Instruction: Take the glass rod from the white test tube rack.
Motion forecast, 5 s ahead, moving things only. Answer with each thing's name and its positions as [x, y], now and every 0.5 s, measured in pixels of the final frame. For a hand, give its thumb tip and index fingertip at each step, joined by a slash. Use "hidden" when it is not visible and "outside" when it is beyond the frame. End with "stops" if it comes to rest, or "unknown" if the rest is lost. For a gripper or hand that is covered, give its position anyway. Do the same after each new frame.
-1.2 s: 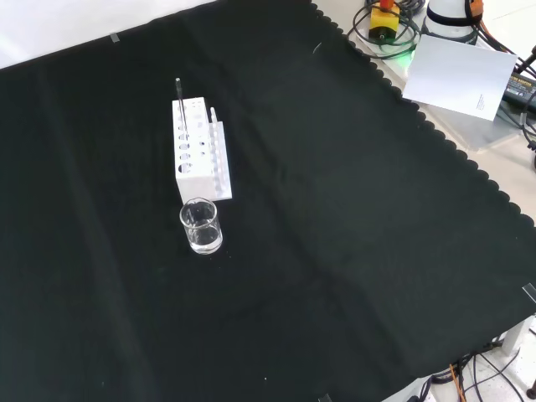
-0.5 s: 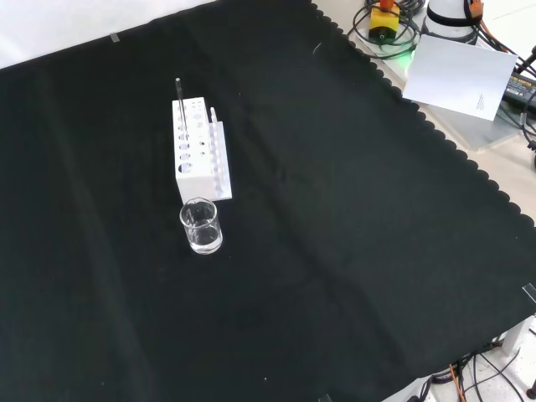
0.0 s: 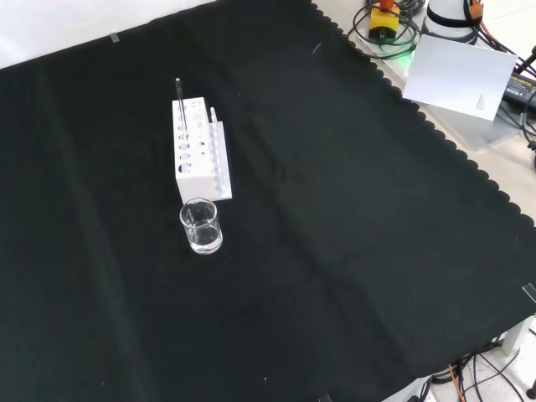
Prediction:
white robot hand: outside outside [226, 17]/[159, 3] [209, 25]/[149, 17] [193, 54]/[143, 51] [188, 73]/[145, 72] [192, 82]/[154, 80] [194, 86]/[163, 86] [191, 89]/[170, 90] [188, 88]/[174, 90] [191, 80]/[177, 79]

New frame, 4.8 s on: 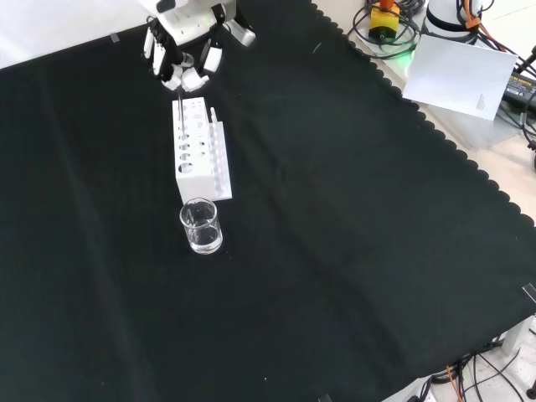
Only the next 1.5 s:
glass rod: [182, 118] [186, 109] [180, 82] [190, 74]
white robot hand: [187, 84]/[173, 85] [197, 74]/[183, 70] [200, 34]/[185, 28] [208, 26]/[192, 19]

